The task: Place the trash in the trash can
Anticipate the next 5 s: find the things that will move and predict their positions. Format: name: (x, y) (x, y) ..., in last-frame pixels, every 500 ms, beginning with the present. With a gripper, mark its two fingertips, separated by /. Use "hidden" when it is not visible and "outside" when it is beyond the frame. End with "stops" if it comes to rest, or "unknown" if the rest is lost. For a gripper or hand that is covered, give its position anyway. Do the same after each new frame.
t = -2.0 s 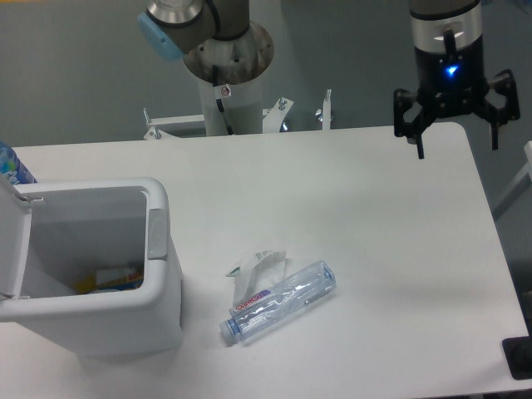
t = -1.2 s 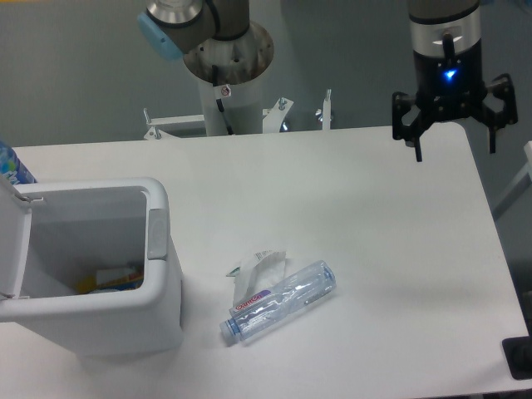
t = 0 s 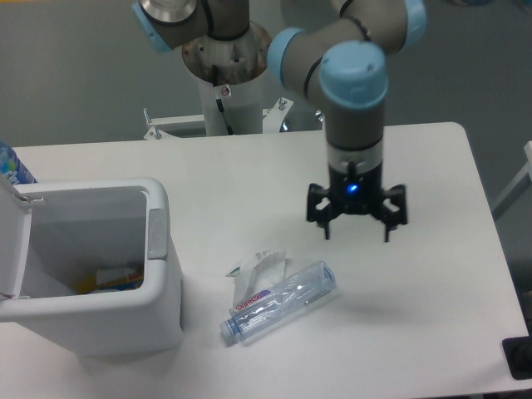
white crumpled wrapper: (259, 278) (259, 278) (259, 278) (259, 278) (259, 278) (261, 275) (266, 267) (269, 263) (274, 260) (301, 261) (267, 252)
clear plastic bottle: (280, 303) (280, 303) (280, 303) (280, 303) (280, 303) (283, 299) (290, 289) (302, 302) (306, 309) stops
gripper: (385, 240)/(330, 237) (329, 262)/(283, 250) (294, 277)/(251, 259) (278, 269)/(238, 251) (282, 267)/(248, 251) (270, 258)/(268, 257) (273, 240)/(273, 240) (274, 226)/(274, 226) (274, 225)/(274, 225) (288, 231)/(288, 231) (258, 216)/(258, 216)

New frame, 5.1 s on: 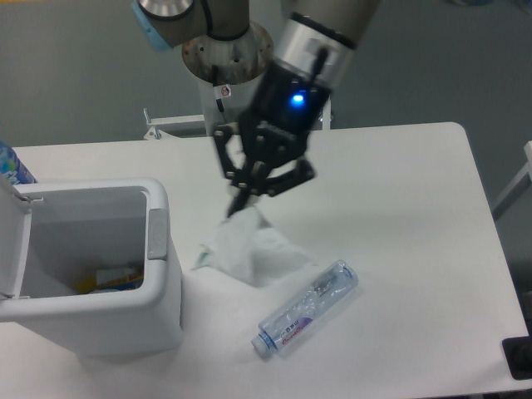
white crumpled wrapper: (253, 249) (165, 254) (108, 262) (110, 273) stops
gripper: (234, 216)/(234, 216) (125, 217)/(122, 216) (101, 224)/(78, 211) (127, 231)/(67, 197) (225, 240)/(157, 219) (326, 266)/(260, 259) (350, 320)/(292, 305) (322, 342)/(274, 320) (289, 359)/(246, 334) (278, 360)/(237, 334) (276, 359)/(236, 334)

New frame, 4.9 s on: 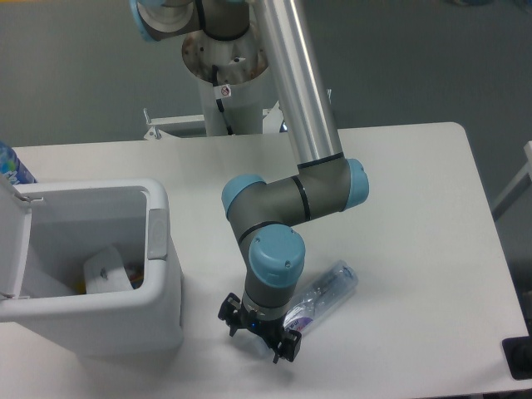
clear plastic bottle: (307, 309) (307, 309) (301, 302) (293, 293) (308, 293) (323, 298) (334, 298) (343, 290) (339, 279) (292, 268) (217, 253)
gripper: (276, 359)/(236, 334) (272, 357)/(243, 339) (267, 353)/(255, 346) (267, 355)/(257, 349) (277, 354)/(270, 350) (300, 363)/(293, 359) (328, 361)/(319, 358) (365, 347)/(353, 346) (363, 334)/(350, 333) (321, 315)/(307, 314) (243, 288)/(228, 286)

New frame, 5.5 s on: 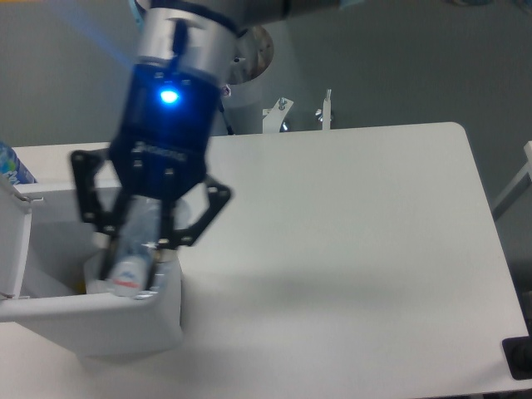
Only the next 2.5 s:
white crumpled wrapper: (106, 273) (106, 273) (106, 273) (96, 279) stops
clear plastic bottle: (141, 239) (87, 246) (76, 261) (84, 255) stops
gripper: (139, 287)/(124, 283) (37, 288)/(23, 283) (39, 313)/(16, 304) (92, 315)/(16, 284) (270, 305)/(188, 294) (427, 252)/(345, 258)

